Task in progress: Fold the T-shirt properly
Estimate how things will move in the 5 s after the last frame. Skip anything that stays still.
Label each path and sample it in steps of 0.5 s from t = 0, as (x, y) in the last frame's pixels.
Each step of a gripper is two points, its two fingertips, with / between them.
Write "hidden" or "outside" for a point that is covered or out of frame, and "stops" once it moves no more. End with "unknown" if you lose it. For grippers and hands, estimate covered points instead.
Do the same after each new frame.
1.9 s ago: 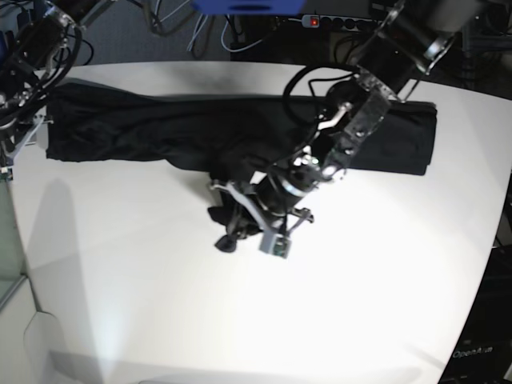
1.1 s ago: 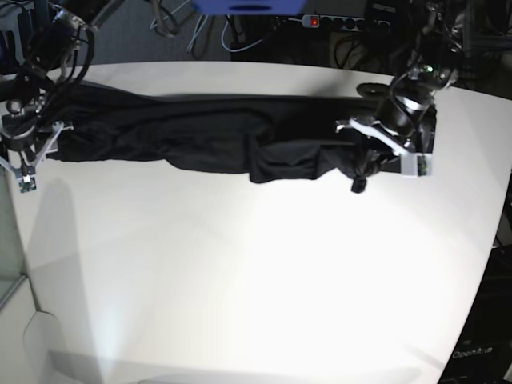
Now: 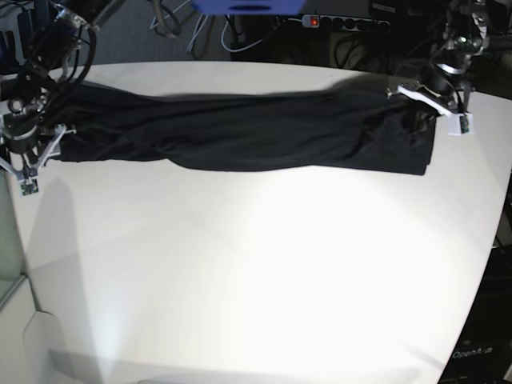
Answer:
robot's left gripper: (413, 130)/(411, 130) (420, 132)/(419, 132) (427, 142)/(425, 142) (428, 129)/(419, 132) (427, 128)/(400, 130) (409, 136)/(394, 137) (405, 131)/(390, 132) (403, 131)/(389, 133) (399, 133)/(399, 133) (422, 155)/(422, 155) (417, 169)/(417, 169)
robot's right gripper: (44, 164)/(18, 170) (44, 163)/(18, 168) (43, 162)/(18, 167) (43, 161)/(18, 167) (43, 161)/(18, 167) (44, 162)/(19, 168) (44, 162)/(19, 168) (44, 162)/(19, 168) (44, 162)/(19, 168) (46, 159)/(21, 165) (46, 154)/(21, 160)

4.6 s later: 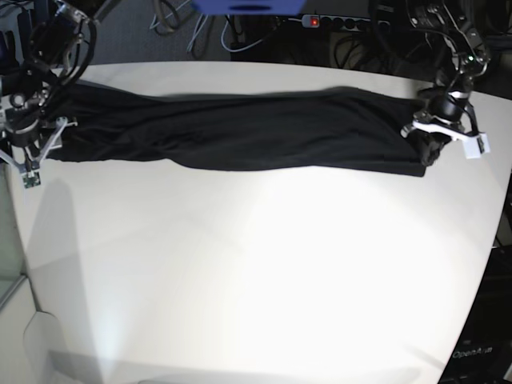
black T-shirt: (238, 131) (238, 131) (238, 131) (238, 131) (238, 131) (238, 131) (238, 131) (238, 131) (238, 132) (230, 132) (211, 132)
robot's left gripper: (422, 161)/(422, 161) (418, 166)/(417, 166) (441, 155)/(419, 166) (443, 149)/(423, 159) (446, 149)/(426, 159) (437, 147)/(418, 157) (428, 145)/(408, 154) (430, 142)/(407, 147) (411, 146)/(407, 147) (389, 166)/(384, 166) (321, 164)/(316, 162)
robot's right gripper: (45, 157)/(20, 163) (46, 154)/(21, 160) (45, 153)/(20, 159) (45, 153)/(20, 159) (48, 151)/(40, 153) stops

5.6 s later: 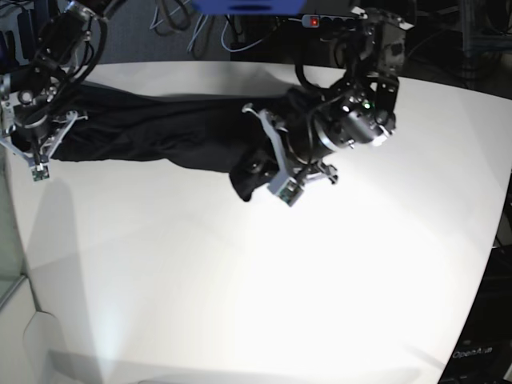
black T-shirt: (190, 132) (187, 131) (183, 131) (180, 130) (180, 130) (180, 130) (180, 130) (188, 137) (203, 143) (210, 147) (211, 148)
robot's left gripper: (254, 168)/(249, 164) (237, 153)/(233, 150) (212, 154)/(207, 151) (197, 154)/(193, 151) (199, 170)/(168, 146) (218, 162)/(218, 162) (248, 144)/(248, 144) (267, 149)/(267, 149) (289, 152)/(289, 152) (296, 154)/(296, 154) (296, 154)/(296, 154)
robot's right gripper: (48, 150)/(40, 152) (47, 149)/(39, 151) (47, 149)/(39, 151) (48, 150)/(40, 152) (48, 150)/(40, 152) (48, 150)/(40, 152) (47, 152)/(39, 154) (53, 150)/(29, 155) (50, 143)/(24, 140) (95, 136)/(66, 131) (99, 142)/(69, 140)

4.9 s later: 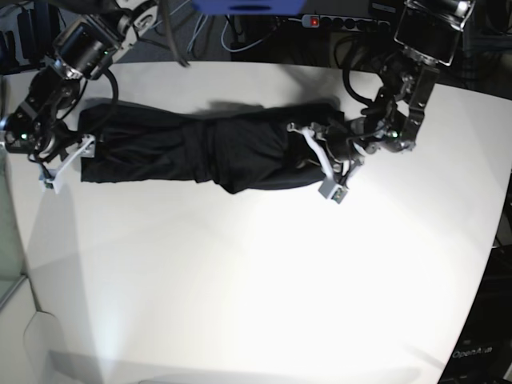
black T-shirt: (211, 148) (211, 148) (212, 147) (217, 153) (223, 155) (241, 161) (268, 162) (288, 159) (294, 158) (296, 156) (299, 156)
robot's left gripper: (296, 154)/(296, 154) (296, 154)/(296, 154) (296, 153)/(296, 153) (296, 153)/(296, 153) (294, 158)/(294, 157) (294, 163)/(294, 163) (295, 166)/(295, 165) (297, 168)/(297, 168) (321, 179)/(321, 179) (369, 164)/(369, 164) (404, 145)/(403, 145)
robot's right gripper: (99, 142)/(69, 140) (105, 145)/(86, 144) (100, 143)/(98, 143) (101, 182)/(99, 182) (128, 181)/(126, 181) (190, 205)/(187, 206) (271, 172)/(269, 174) (345, 155)/(343, 157) (346, 163)/(344, 165) (346, 169)/(344, 171) (358, 160)/(356, 162)

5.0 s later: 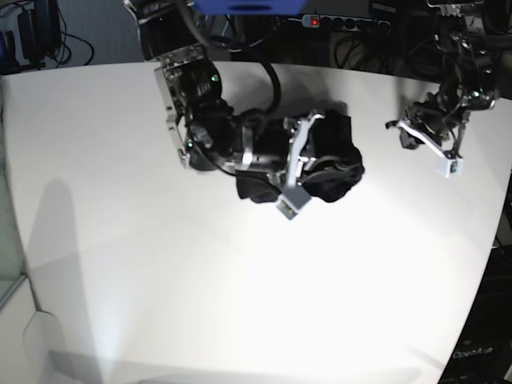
black T-shirt: (299, 156) (306, 154) (310, 146) (306, 146) (302, 146) (302, 146) (300, 148) stops
robot's left gripper: (404, 145)/(403, 145) (413, 134)/(413, 134) (414, 133)/(414, 133) (403, 159)/(403, 159) (357, 187)/(357, 187) (335, 167)/(335, 167) (343, 200)/(342, 200) (363, 227)/(363, 227) (363, 194)/(363, 194) (365, 152)/(365, 152) (342, 133)/(341, 133)
robot's right gripper: (358, 160)/(356, 162) (367, 147)/(365, 148) (388, 137)/(375, 154) (312, 154)/(299, 172) (281, 153)/(271, 166) (285, 162)/(275, 175) (276, 166)/(266, 179) (258, 161)/(249, 175) (261, 163)/(252, 178) (227, 187)/(217, 199) (212, 200)/(211, 201)

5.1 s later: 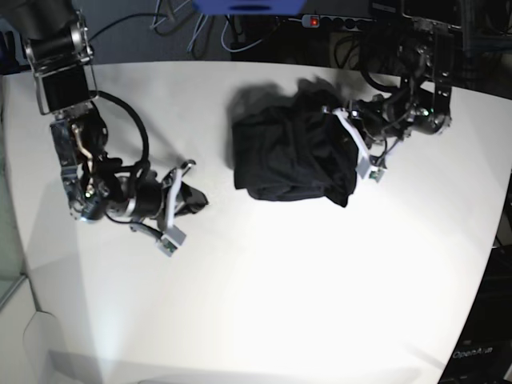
black T-shirt: (298, 149) (292, 158) (288, 168) (286, 170) (286, 170) (269, 178) stops
robot's left gripper: (338, 132)/(338, 132) (338, 154)/(338, 154) (319, 243)/(319, 243) (347, 182)/(347, 181) (332, 160)/(332, 160) (302, 213)/(302, 213) (350, 215)/(350, 215) (407, 142)/(407, 142) (402, 84)/(402, 84) (343, 24)/(343, 24) outside
robot's right gripper: (208, 203)/(206, 204) (236, 196)/(234, 198) (235, 146)/(234, 148) (209, 152)/(207, 153) (220, 154)/(218, 155) (234, 124)/(232, 126) (193, 141)/(191, 142) (127, 121)/(126, 122) (108, 56)/(106, 57) (117, 7)/(116, 7) outside

